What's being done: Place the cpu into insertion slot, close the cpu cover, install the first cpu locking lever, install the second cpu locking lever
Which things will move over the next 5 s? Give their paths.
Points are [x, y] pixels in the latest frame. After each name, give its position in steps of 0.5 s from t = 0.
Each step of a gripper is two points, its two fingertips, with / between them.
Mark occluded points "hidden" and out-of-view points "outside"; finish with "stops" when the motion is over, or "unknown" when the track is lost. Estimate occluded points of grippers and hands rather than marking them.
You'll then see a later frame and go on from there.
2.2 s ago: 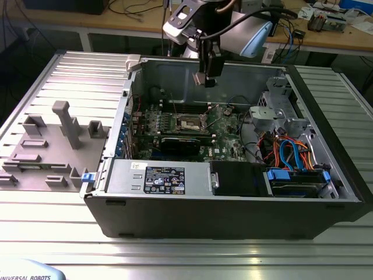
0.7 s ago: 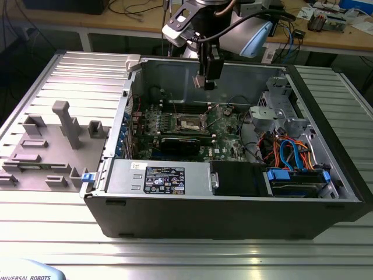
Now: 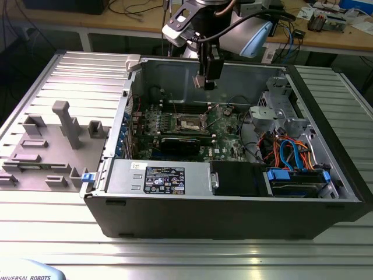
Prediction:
silver square CPU: [205, 81] [205, 82] [204, 84] [204, 87] [204, 90] [203, 92] [203, 95] [202, 97] [202, 99] [201, 101] [197, 105]
gripper: [208, 89]/[204, 77] [207, 89]/[204, 78] [207, 91]/[204, 79] [207, 93]/[205, 82] [205, 102]/[203, 90] [205, 102]/[203, 91] [205, 102]/[203, 91] [204, 103]/[203, 92] [204, 106]/[202, 95] [202, 109]/[201, 97] [199, 111]/[198, 99]

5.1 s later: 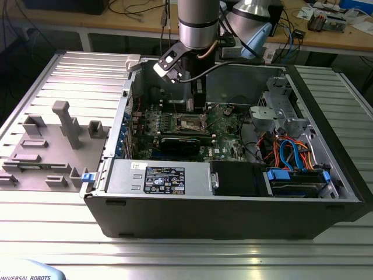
silver square CPU: [196, 106] [195, 108] [194, 110] [194, 111] [194, 111] [194, 111] [194, 113] [193, 116] [192, 118] stops
gripper: [198, 112]/[197, 100] [197, 114]/[196, 103] [196, 118]/[195, 106] [196, 118]/[195, 107] [196, 118]/[195, 107] [196, 118]/[195, 107] [195, 120]/[195, 108] [194, 122]/[193, 111] [193, 125]/[193, 114] stops

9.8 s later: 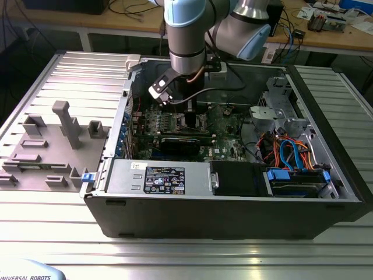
gripper: [191, 128]/[191, 115] [189, 126]/[189, 113] [190, 125]/[189, 115] [189, 122]/[189, 118] [190, 121]/[190, 119] [190, 121]/[189, 119] [190, 121]/[189, 119] [190, 121]/[189, 119] [190, 120]/[190, 118] stops

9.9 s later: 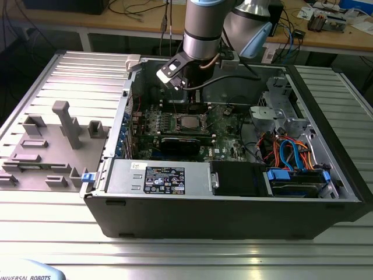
gripper: [192, 114]/[191, 112] [192, 112]/[192, 110] [192, 109]/[192, 107] [192, 107]/[192, 105] [193, 105]/[192, 103] [193, 104]/[193, 102] [193, 104]/[193, 102] [195, 104]/[195, 102] stops

